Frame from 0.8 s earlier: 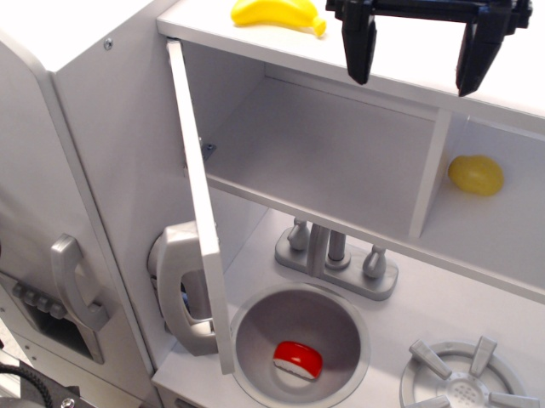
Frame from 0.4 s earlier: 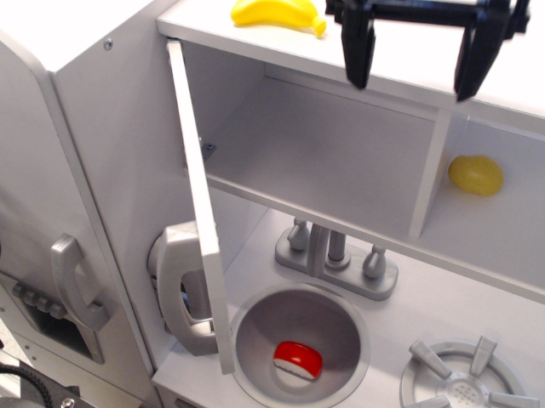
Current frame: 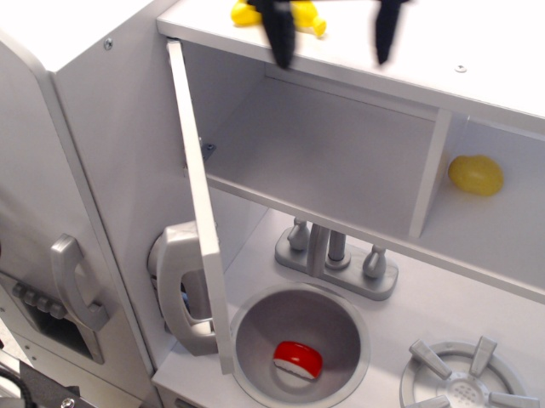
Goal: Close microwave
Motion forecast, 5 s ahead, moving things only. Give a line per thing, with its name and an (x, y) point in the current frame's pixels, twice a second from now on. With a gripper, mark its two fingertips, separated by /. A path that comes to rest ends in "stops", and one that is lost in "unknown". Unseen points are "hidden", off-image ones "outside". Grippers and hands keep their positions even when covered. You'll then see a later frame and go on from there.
white microwave door with gray handle: (197, 204) (197, 204) (197, 204) (197, 204) (225, 197) (258, 188) (279, 173) (279, 173) (280, 172) (293, 158) (302, 143)
black two-finger gripper: (284, 68)/(382, 64) (213, 66)/(305, 61) (176, 106)/(265, 105) (139, 146)/(226, 150) (181, 161)/(268, 163) (244, 163)/(334, 161) (312, 141)/(416, 136) (189, 180)/(276, 192) (180, 169)/(259, 180) (220, 150)/(296, 158) (255, 133)/(330, 139)

